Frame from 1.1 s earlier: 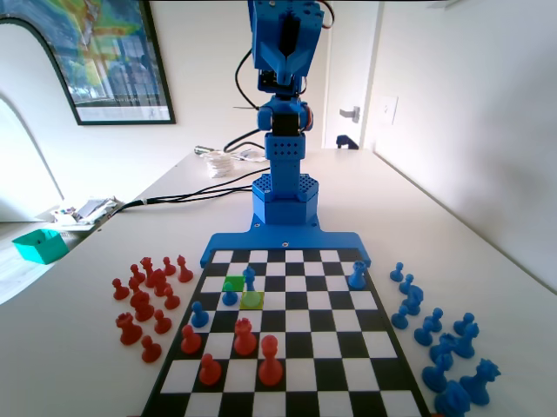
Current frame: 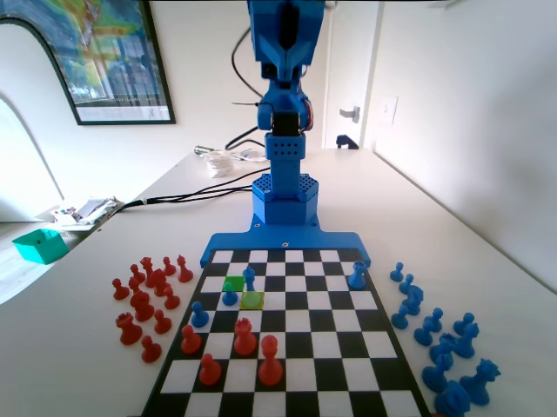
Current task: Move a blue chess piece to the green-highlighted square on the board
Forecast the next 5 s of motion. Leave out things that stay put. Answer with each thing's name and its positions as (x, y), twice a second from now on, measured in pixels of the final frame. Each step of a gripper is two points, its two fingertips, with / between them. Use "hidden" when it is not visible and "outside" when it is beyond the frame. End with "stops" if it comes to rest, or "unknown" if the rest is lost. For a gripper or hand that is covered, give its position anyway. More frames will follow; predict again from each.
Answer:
blue chess king: (251, 288) (251, 288) (251, 288) (251, 288) (251, 288) (251, 288) (251, 288) (250, 288) (251, 275) (242, 262) (232, 273)
gripper: (284, 114)/(284, 114) (264, 159)/(264, 159) (236, 229)/(232, 232) (244, 268)/(234, 281) (250, 281)/(242, 294) (252, 292)/(245, 305) (250, 300)/(244, 314) (248, 302)/(247, 306) (253, 288)/(252, 291) (244, 267)/(243, 271) (233, 278)/(232, 281)

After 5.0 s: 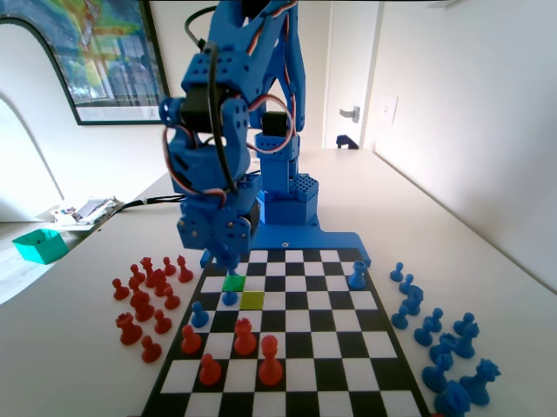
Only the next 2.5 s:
gripper: (233, 278)/(232, 281) (236, 281)/(230, 295) (229, 271)/(219, 295) (245, 199)/(242, 205) (281, 120)/(281, 120) (290, 121)/(290, 121)

